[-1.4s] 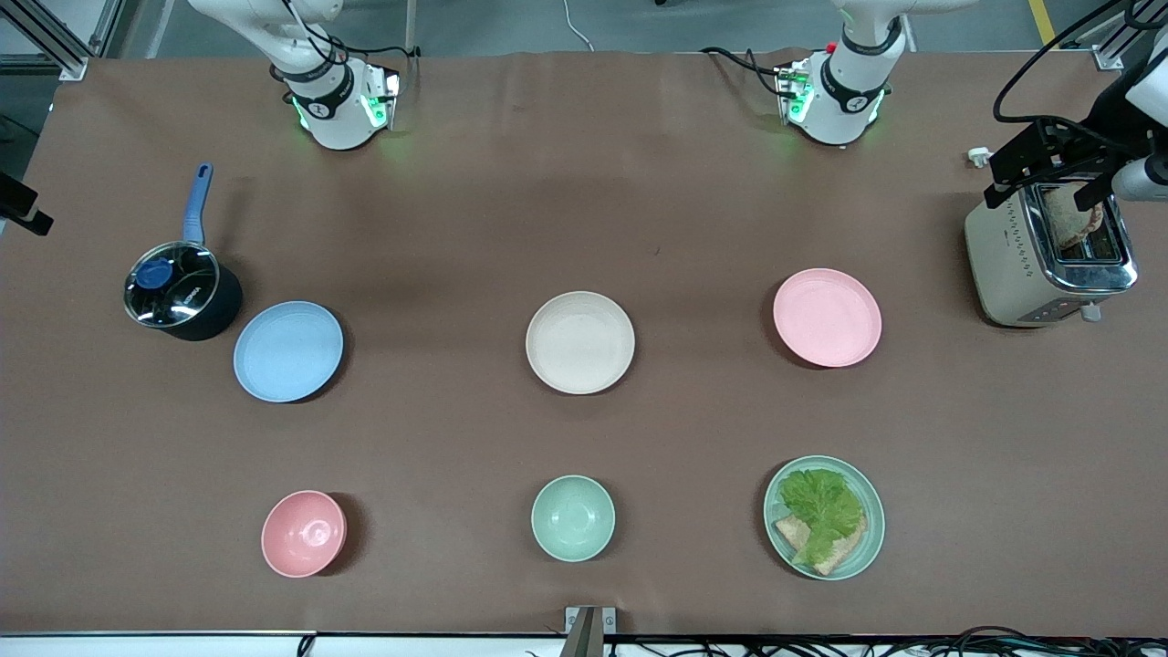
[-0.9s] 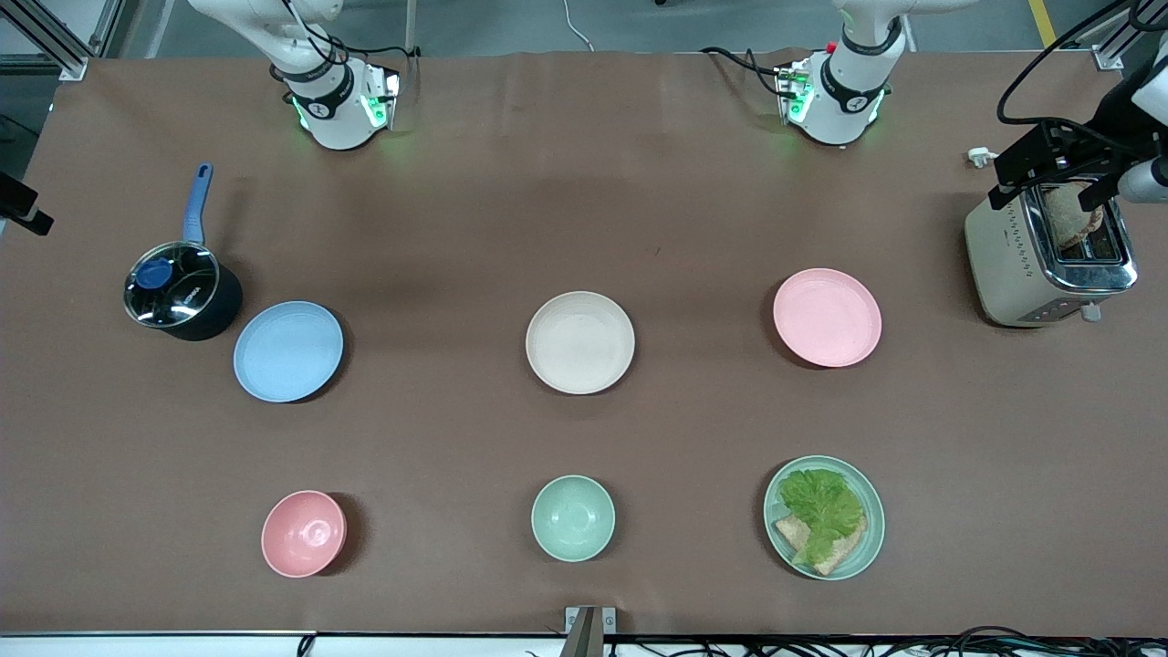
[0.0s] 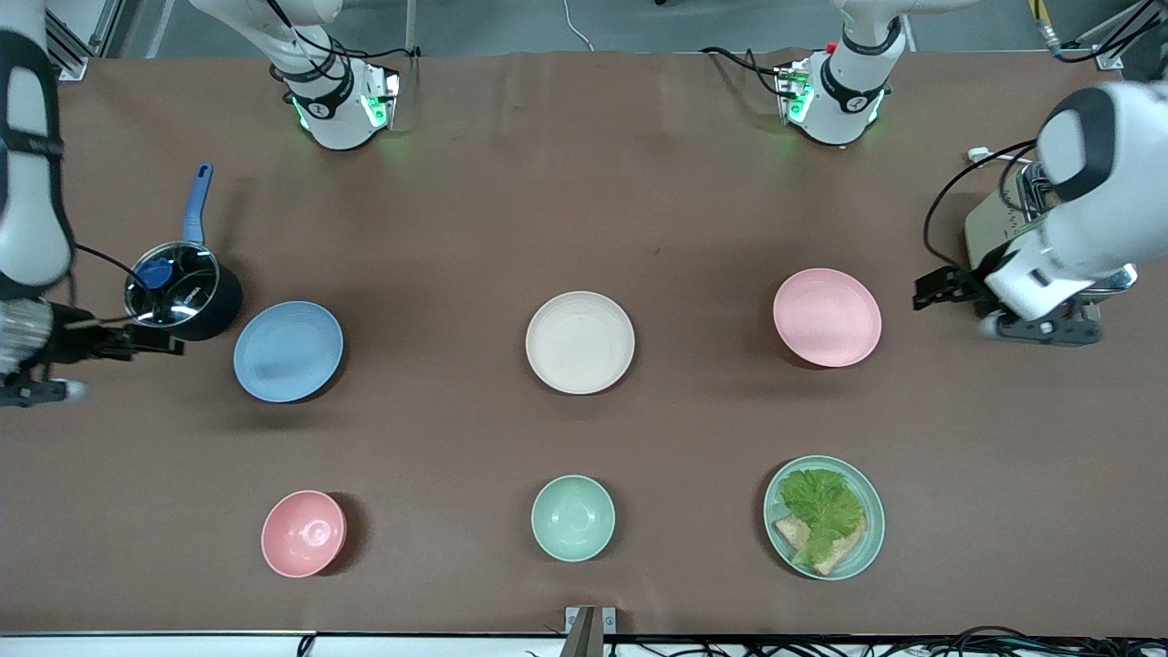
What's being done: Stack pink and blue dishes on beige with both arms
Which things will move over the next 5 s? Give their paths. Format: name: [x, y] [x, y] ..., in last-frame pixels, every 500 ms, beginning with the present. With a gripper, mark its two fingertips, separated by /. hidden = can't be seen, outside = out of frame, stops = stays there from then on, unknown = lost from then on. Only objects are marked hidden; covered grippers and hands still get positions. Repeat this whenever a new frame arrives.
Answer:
pink plate: [827, 318] [827, 318] [827, 318] [825, 323] [765, 314] [619, 281] [580, 308] [580, 330] stops
blue plate: [288, 350] [288, 350] [288, 350] [295, 352] [291, 354] [270, 354] [358, 361] [471, 345] [531, 328] [583, 315] [589, 318]
robot's left gripper: [918, 304]/[976, 310] [861, 320]/[905, 331] [851, 329]/[882, 336] [868, 334]/[872, 335] [844, 325]/[847, 326] [674, 288]/[676, 288] [627, 315]/[630, 315] [615, 329]/[631, 331] [662, 329]/[715, 334] [818, 293]/[886, 298] [978, 223]/[1059, 225]
robot's right gripper: [128, 353]/[176, 348] [199, 368]/[236, 356] [224, 360]/[254, 351] [252, 357]/[260, 355] [233, 353]/[235, 353] [213, 351]/[216, 351] [302, 354]/[305, 354] [413, 339]/[415, 339] [476, 322]/[478, 322] [541, 303]/[543, 303] [540, 309]/[542, 309]

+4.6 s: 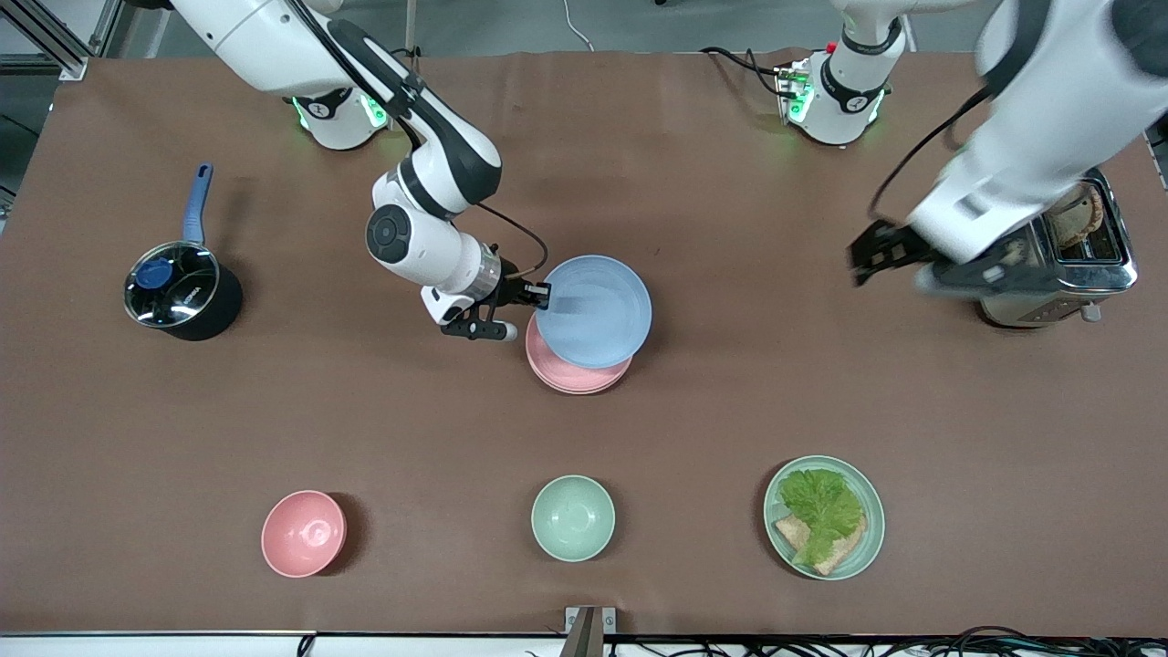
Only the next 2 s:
robot's left gripper: [858, 280]/[928, 285] [998, 213]/[1080, 215] [1038, 210]/[1122, 209] [1029, 209]/[1113, 209] [1016, 208]/[1096, 205]
robot's right gripper: [542, 304]/[545, 304] [540, 309]/[542, 310] [534, 308]/[546, 309] [425, 313]/[475, 314] [181, 300]/[243, 317]

